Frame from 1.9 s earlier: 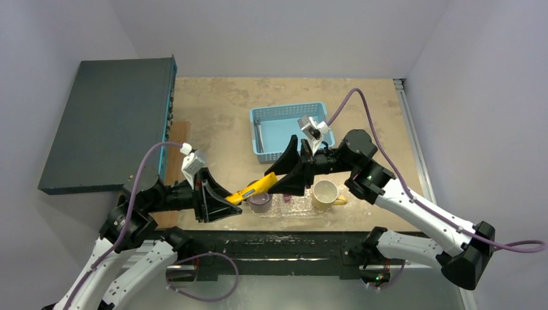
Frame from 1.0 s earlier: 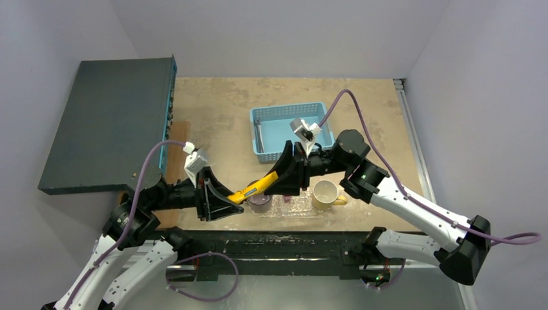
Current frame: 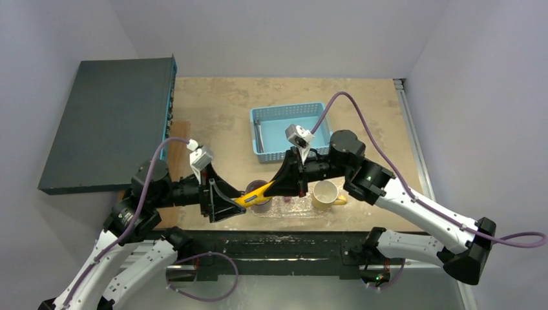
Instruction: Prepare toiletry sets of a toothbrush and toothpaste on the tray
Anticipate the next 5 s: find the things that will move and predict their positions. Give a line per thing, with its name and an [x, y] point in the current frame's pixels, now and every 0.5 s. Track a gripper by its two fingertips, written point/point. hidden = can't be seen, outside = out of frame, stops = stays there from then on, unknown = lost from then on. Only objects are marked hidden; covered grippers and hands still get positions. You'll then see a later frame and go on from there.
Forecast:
yellow toothpaste tube: [255, 195] [262, 192] [295, 167] [299, 171] [303, 176] [304, 180] [302, 185] [302, 188] stops
robot's left gripper: [241, 194]/[245, 208] [230, 184]/[239, 200] [227, 181]/[239, 195] [223, 179]/[238, 193] [220, 179]/[237, 194] stops
robot's right gripper: [264, 192]/[264, 191] [278, 185]/[278, 184] [306, 164]/[306, 163] [316, 166]/[316, 166] [313, 171]/[313, 171] [308, 176]/[308, 176] [305, 179]/[306, 179] [305, 182]/[305, 181] [303, 185]/[303, 185] stops

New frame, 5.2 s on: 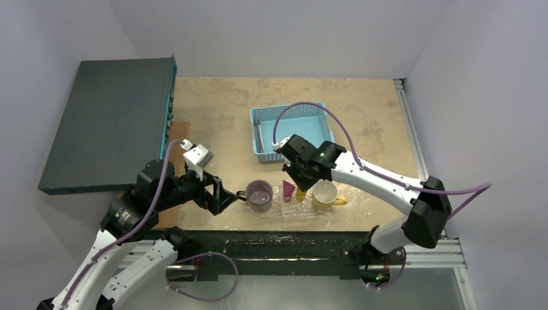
light blue plastic basket: [291, 132] [291, 132] [291, 132] [291, 132] [291, 132] [291, 132] [291, 132] [290, 130] [285, 125] [278, 122] [287, 128]
white toothbrush: [258, 137] [258, 137] [258, 137] [258, 137] [258, 137] [259, 137] [259, 137] [259, 137] [258, 133] [261, 126] [275, 135]
robot's right gripper: [301, 187]/[303, 185] [296, 184]/[302, 179] [287, 164]/[296, 157] [273, 145]/[284, 138] [257, 139]/[269, 134] [248, 134]/[260, 130] [248, 136]/[258, 133] [253, 134]/[253, 134] [253, 132]/[253, 132] [250, 116]/[250, 116] [252, 132]/[252, 132]

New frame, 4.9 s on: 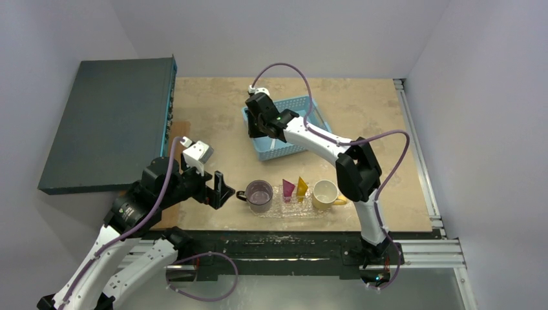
gray toothbrush: hidden hidden hidden hidden [307, 127] [307, 127] [307, 127] [301, 127] [303, 128] [302, 124] [299, 114]
robot's right gripper: [251, 131]/[252, 131] [250, 134]/[256, 133] [256, 125]/[264, 123] [281, 112]/[290, 110] [292, 124]/[303, 121] [296, 126]/[309, 123] [296, 128]/[307, 126] [300, 127]/[300, 127] [302, 129]/[302, 129] [303, 120]/[303, 120] [302, 105]/[302, 105]

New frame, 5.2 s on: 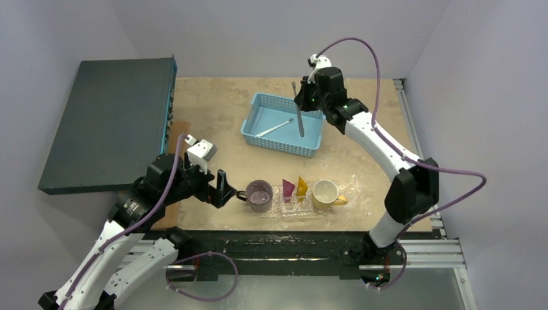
gray toothbrush: [298, 110] [284, 125] [271, 146] [260, 162] [253, 167] [246, 171] [241, 178] [237, 186] [235, 191] [235, 194] [235, 197]
robot's left gripper: [215, 177]/[236, 190] [226, 178]/[244, 193] [241, 177]/[253, 191] [251, 179]/[257, 191] [254, 188]/[254, 194] [251, 194]/[252, 196] [246, 201]/[247, 203] [236, 213]/[237, 215] [232, 220]/[232, 222] stops
robot's right gripper: [296, 100]/[296, 100] [281, 115]/[281, 115] [268, 139]/[268, 139] [254, 151]/[254, 151] [243, 152]/[243, 152] [243, 157]/[244, 157] [251, 166]/[258, 156] [252, 169]/[260, 153] [246, 177]/[254, 161] [238, 183]/[243, 171] [238, 183]/[239, 178]

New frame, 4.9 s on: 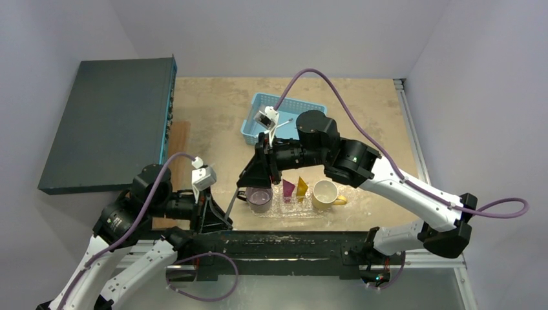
gray toothbrush: [235, 197] [235, 198] [257, 191] [280, 189] [301, 198] [309, 201] [313, 199] [313, 201] [312, 201] stops
robot's left gripper: [232, 223]/[233, 226] [231, 221]/[232, 228] [229, 205]/[235, 227] [231, 194]/[240, 216] stops
robot's right gripper: [237, 183]/[239, 177] [238, 182]/[238, 182] [254, 177]/[254, 177] [288, 175]/[288, 174] [303, 190]/[303, 189] [307, 196]/[308, 195] [314, 193]/[314, 193] [316, 196]/[316, 196] [310, 197]/[311, 196] stops

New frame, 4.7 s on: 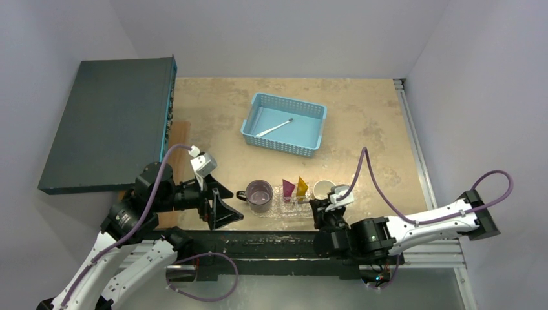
robot's left gripper: [233, 195]/[243, 215] [234, 194]/[244, 214] [234, 194]/[244, 213] [234, 193]/[245, 212] [234, 191]/[245, 210] [227, 189]/[241, 208] [225, 187]/[240, 206] [222, 187]/[238, 206] stops
robot's right gripper: [312, 199]/[313, 199] [311, 200]/[314, 199] [308, 200]/[318, 198] [310, 185]/[323, 182] [301, 153]/[316, 150] [282, 126]/[299, 123] [276, 115]/[293, 116] [272, 117]/[286, 121] [273, 121]/[285, 126] stops

